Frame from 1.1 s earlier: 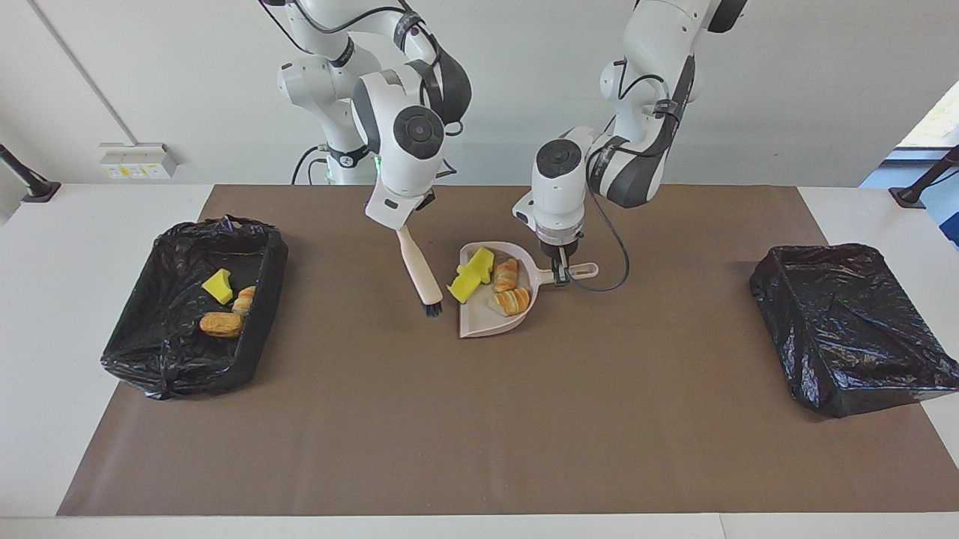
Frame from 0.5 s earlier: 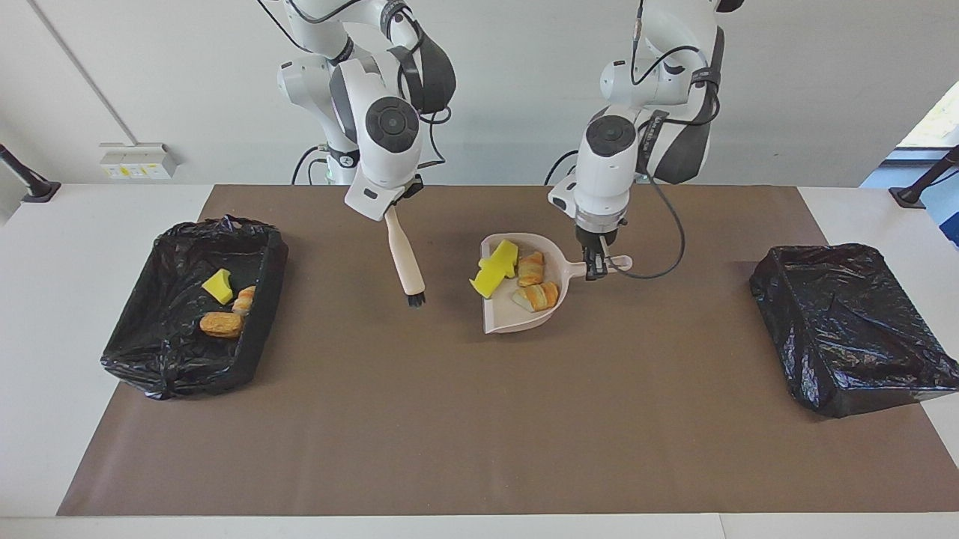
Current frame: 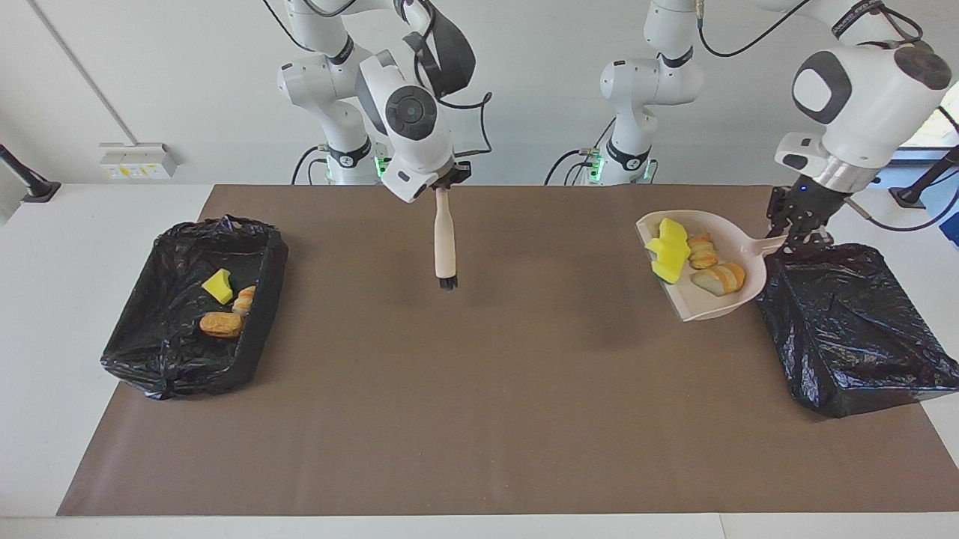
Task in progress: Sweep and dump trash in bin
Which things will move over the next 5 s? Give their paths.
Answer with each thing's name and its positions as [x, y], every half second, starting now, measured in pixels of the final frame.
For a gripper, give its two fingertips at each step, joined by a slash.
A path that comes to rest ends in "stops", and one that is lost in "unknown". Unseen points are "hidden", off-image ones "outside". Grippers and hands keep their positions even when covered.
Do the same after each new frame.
beige hand brush: [445, 235] [484, 232] [509, 238] [510, 239] [511, 240] [512, 240] [512, 240] [512, 240] [512, 240] [512, 240] hidden
pale pink dustpan: [706, 265] [813, 261] [883, 271] [896, 272] [910, 272] [925, 244] [875, 255] [734, 298] [608, 339] [574, 351] [524, 362]
yellow sponge chunk: [673, 235] [771, 232] [835, 246] [829, 260] [824, 274] stops
long yellow sponge piece: [667, 259] [777, 256] [841, 270] [837, 288] [834, 306] stops
small croissant: [701, 252] [805, 247] [872, 256] [861, 268] [852, 279] [855, 284] hidden [854, 284] stops
striped bread roll: [718, 279] [829, 273] [902, 279] [891, 292] [880, 304] stops
robot's left gripper: [773, 244]/[782, 256] [884, 233]/[898, 245] outside outside outside outside outside [779, 249]/[793, 261] [626, 274]/[641, 280] [542, 292]/[557, 293] [508, 301]/[522, 302]
robot's right gripper: [433, 187]/[445, 186] [475, 188]/[486, 187] [505, 197]/[515, 197] [501, 201]/[511, 201] [500, 204]/[513, 204] [475, 231]/[512, 232] [393, 282]/[434, 282] [330, 298]/[375, 301] [287, 271]/[338, 276] [226, 207]/[283, 212] [188, 180]/[243, 184]

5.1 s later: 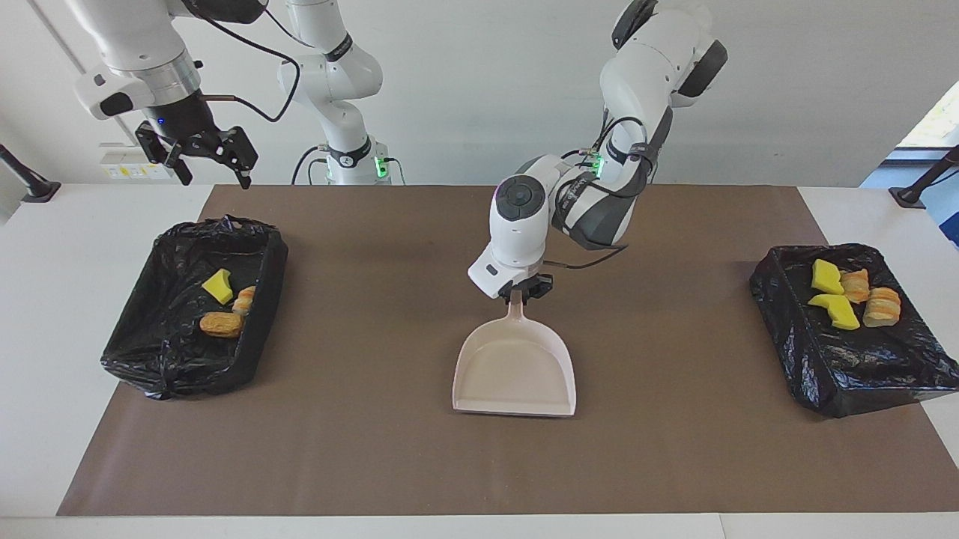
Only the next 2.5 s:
robot's left gripper: [508, 302]/[523, 302] [502, 304]/[528, 305] [518, 288]/[562, 287] [598, 250]/[645, 249] [678, 210]/[728, 213] [741, 173]/[795, 177]
robot's right gripper: [190, 181]/[245, 185] [190, 182]/[244, 186] [199, 175]/[252, 178] [214, 162]/[268, 163] [206, 168]/[260, 171] [203, 168]/[258, 171]

